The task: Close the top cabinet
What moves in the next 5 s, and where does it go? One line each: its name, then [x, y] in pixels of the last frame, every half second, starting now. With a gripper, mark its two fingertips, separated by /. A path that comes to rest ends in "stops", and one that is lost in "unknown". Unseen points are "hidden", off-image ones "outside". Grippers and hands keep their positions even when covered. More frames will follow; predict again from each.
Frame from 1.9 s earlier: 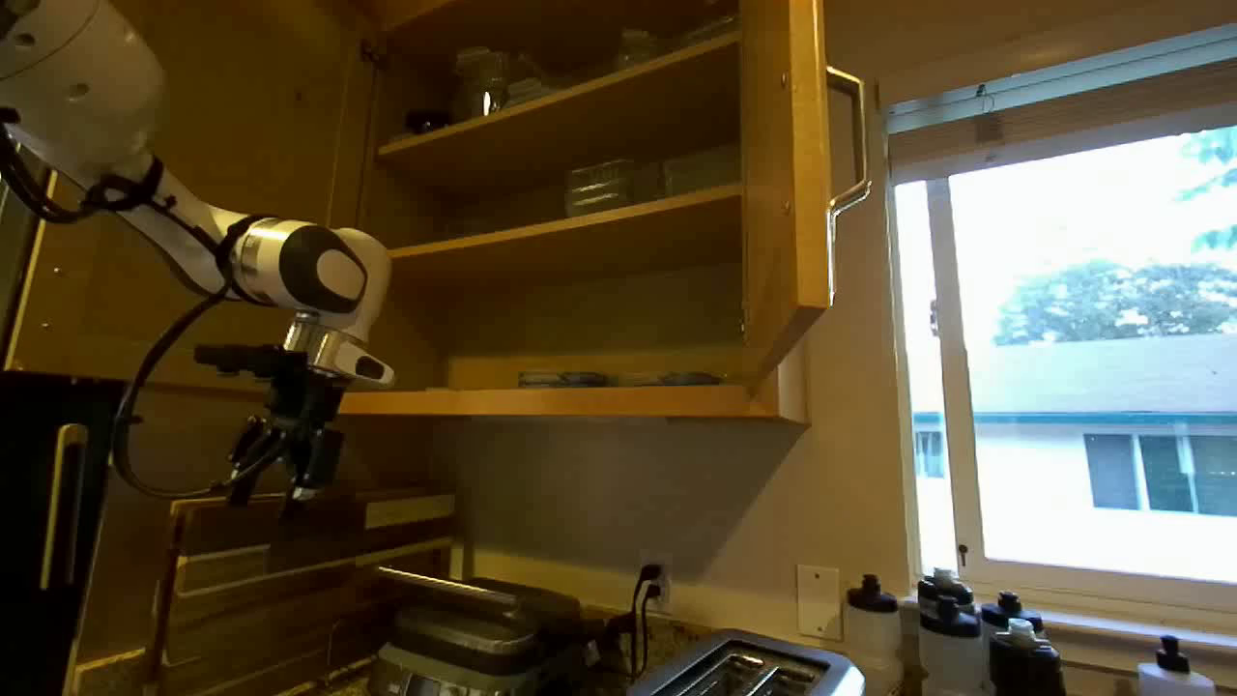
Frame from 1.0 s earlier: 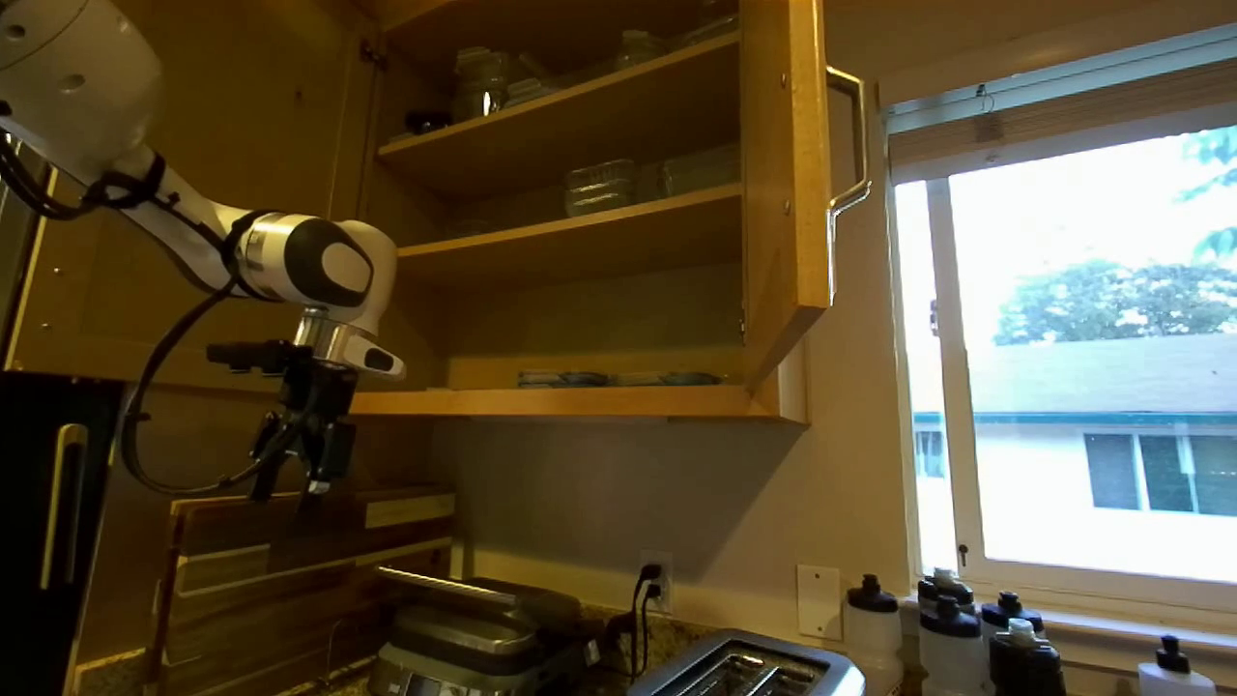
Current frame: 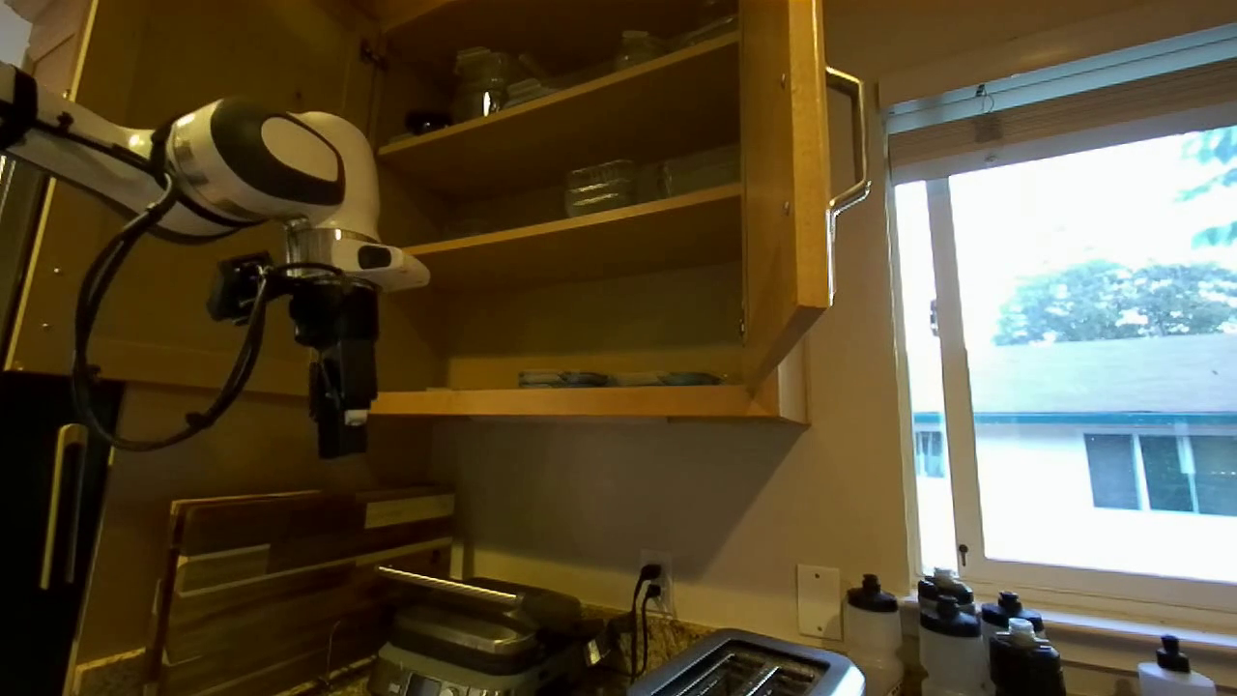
gripper: [356, 453]/[332, 457] [297, 416]/[305, 424] [240, 398]/[265, 410] [258, 400]/[280, 411] [454, 397]/[452, 407] [465, 359]/[472, 389] [508, 343]/[528, 386] [578, 261]/[568, 343] [584, 257]/[572, 337] [601, 258]/[584, 337] [743, 226]/[673, 311]

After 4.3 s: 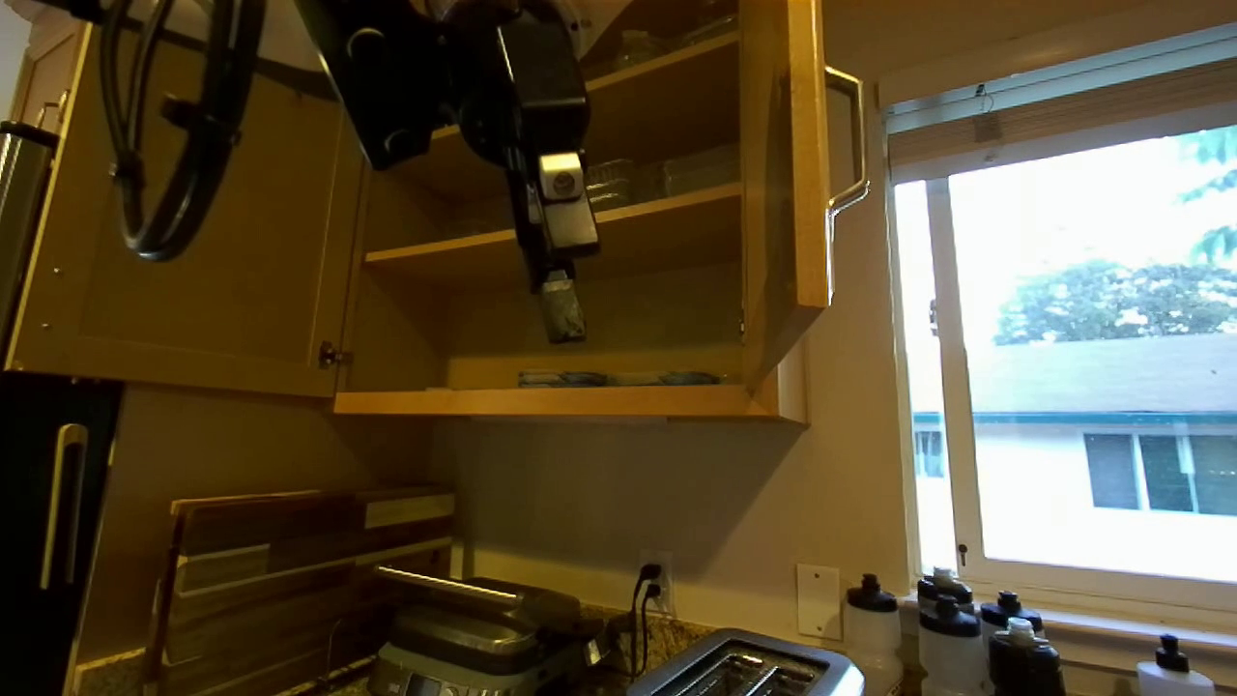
wooden cabinet door with metal handle: [785, 168] [785, 168] [785, 168] [785, 168] [784, 168] [778, 168] [734, 168] [656, 174] [607, 183] [596, 186] [585, 191]
gripper: [584, 258]/[573, 338] [691, 239]/[642, 321] [851, 198]/[739, 288] [905, 221]/[772, 293] [892, 218]/[756, 288] [841, 180]/[710, 258] [796, 175]/[667, 259] [601, 189]/[501, 263] [489, 229]/[401, 286] [489, 230]/[403, 290] [417, 237]/[339, 293]

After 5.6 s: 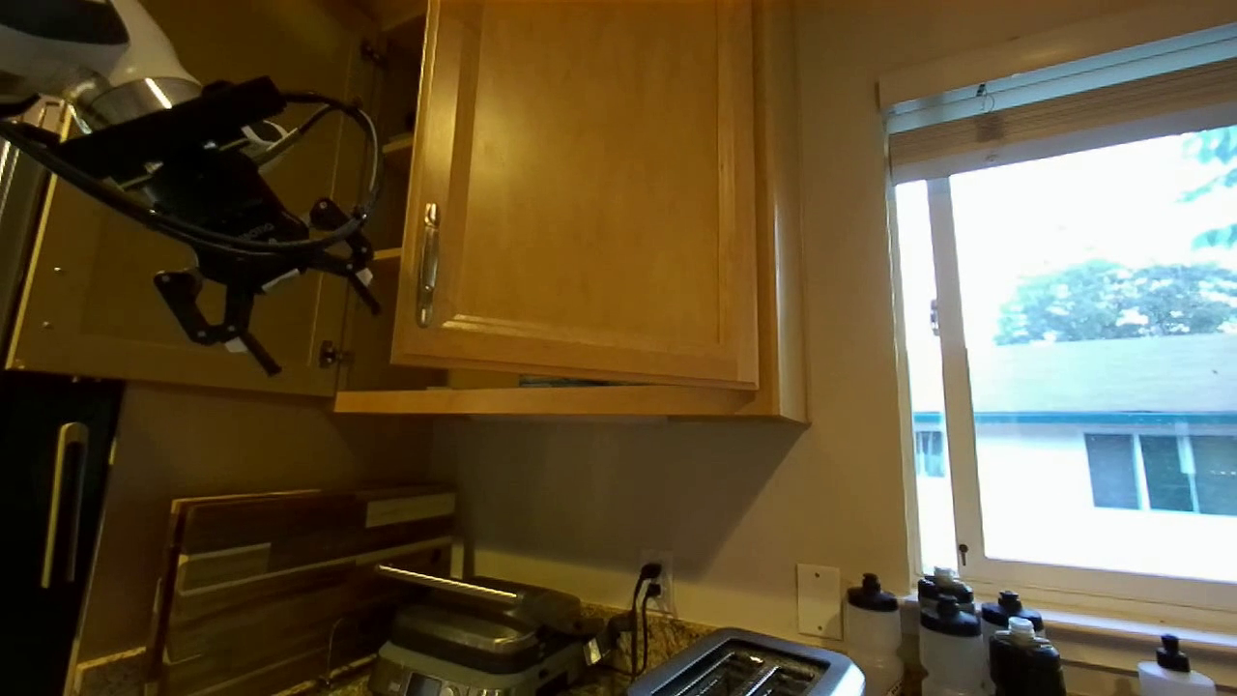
gripper: [373, 313]/[281, 366] [457, 339]/[361, 399] [548, 304]/[442, 354] [545, 292]/[450, 324] [495, 282]/[409, 309] [446, 292]/[368, 314] [454, 310]/[384, 332] [469, 312]/[402, 338] [522, 304]/[457, 337] [493, 337]/[453, 351] [472, 337]/[455, 344]

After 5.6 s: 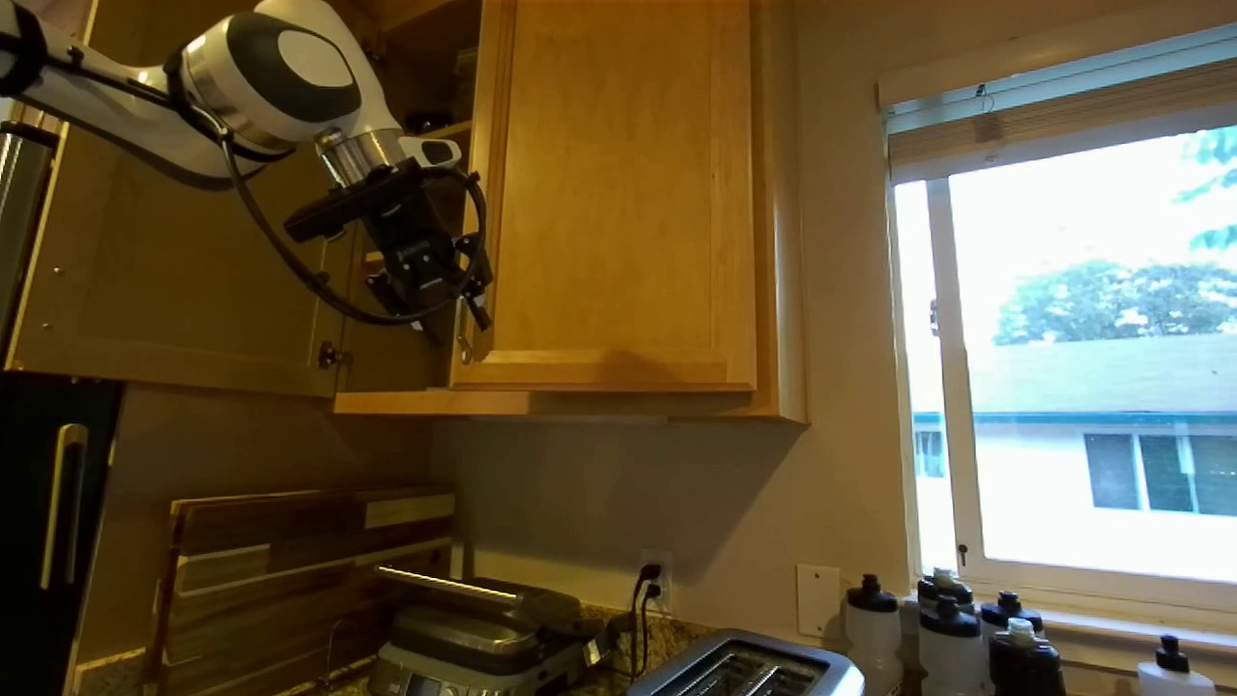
gripper: [485, 328]/[443, 344] [495, 315]/[474, 322] [499, 321]/[497, 322] [503, 321]/[501, 322] [514, 326]/[505, 328] [500, 345]/[463, 355] [460, 363]/[400, 373] [415, 356]/[351, 366] [414, 356]/[350, 366] [375, 352]/[306, 359] [328, 368]/[258, 370]

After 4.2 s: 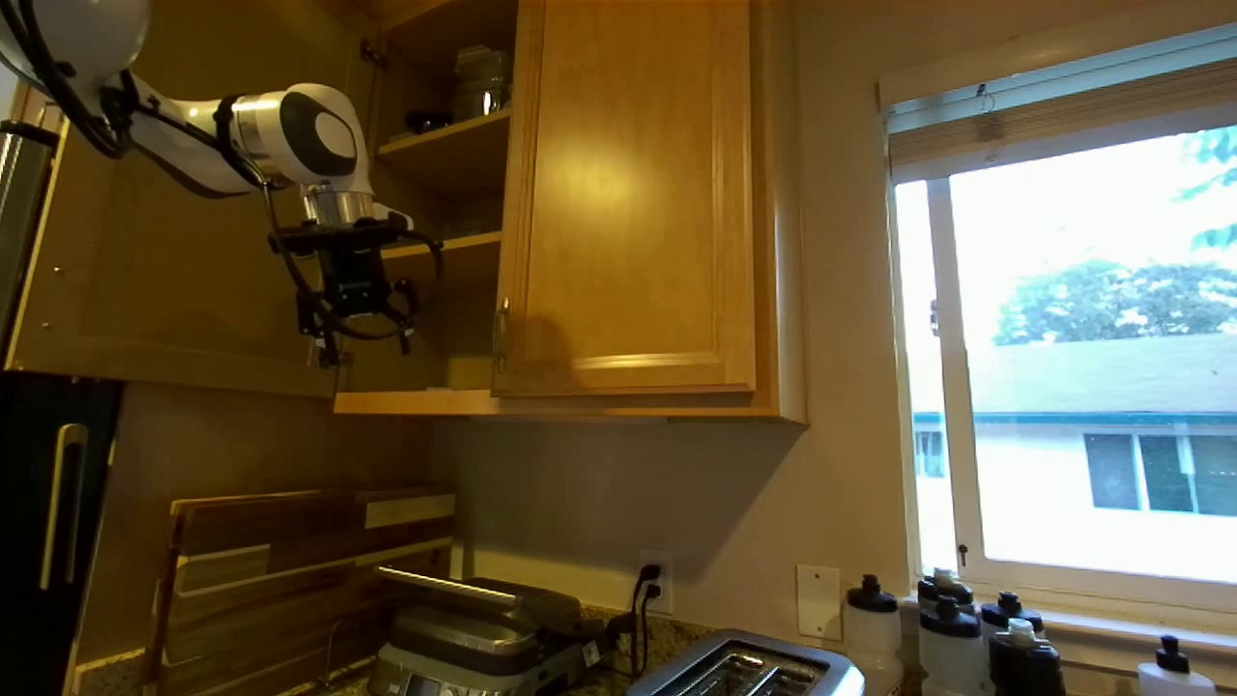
gripper: [405, 354]/[340, 364] [355, 355]/[285, 360] [308, 376]/[237, 377] [287, 381]/[215, 381] [276, 383]/[202, 381] [225, 379]/[147, 368] [177, 375]/[91, 361] [123, 379]/[29, 364] [114, 380]/[23, 361] [113, 382]/[22, 363] [86, 378]/outside

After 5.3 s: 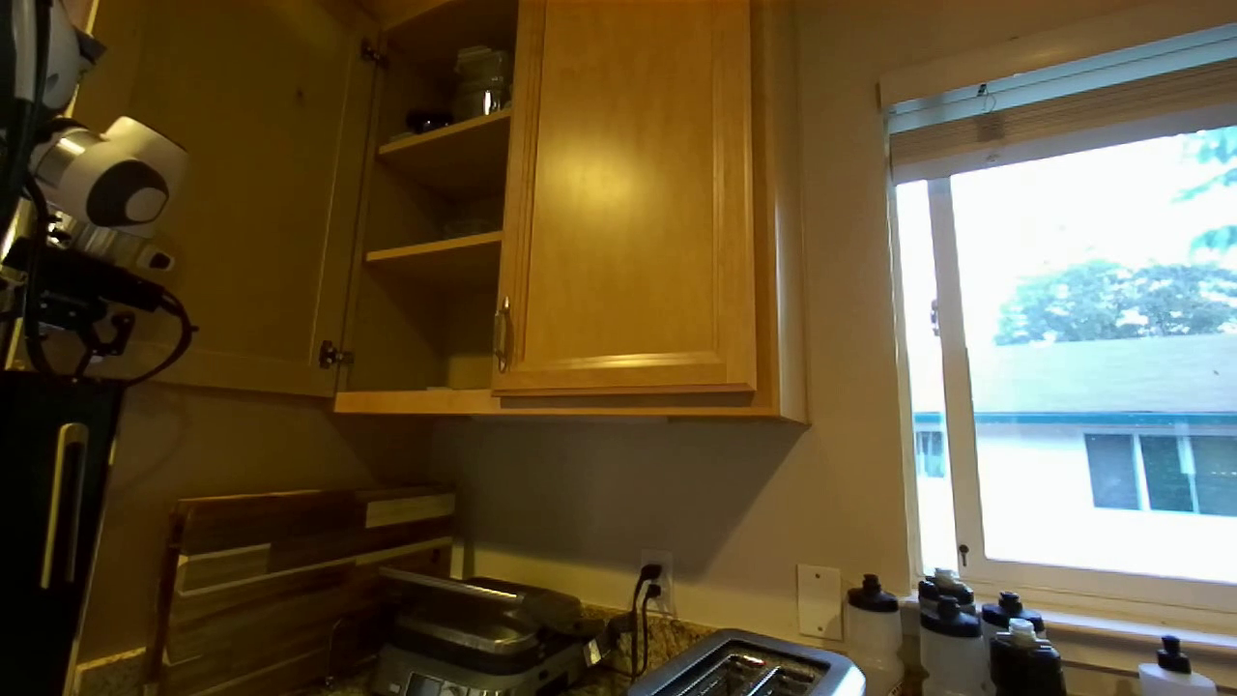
wooden panelled cabinet door: [203, 199] [203, 199] [203, 199] [205, 199] [207, 199] [225, 198] [244, 198] [263, 197] [285, 197] [305, 198] [319, 199]
gripper: [75, 372]/outside [78, 362]/outside [95, 361]/[6, 345] [105, 353]/[16, 346] [107, 353]/[19, 346] [126, 349]/[37, 341] [179, 337]/[94, 333] [222, 333]/[142, 333] [278, 338]/[205, 341] [312, 340]/[244, 343] [320, 348]/[259, 351]

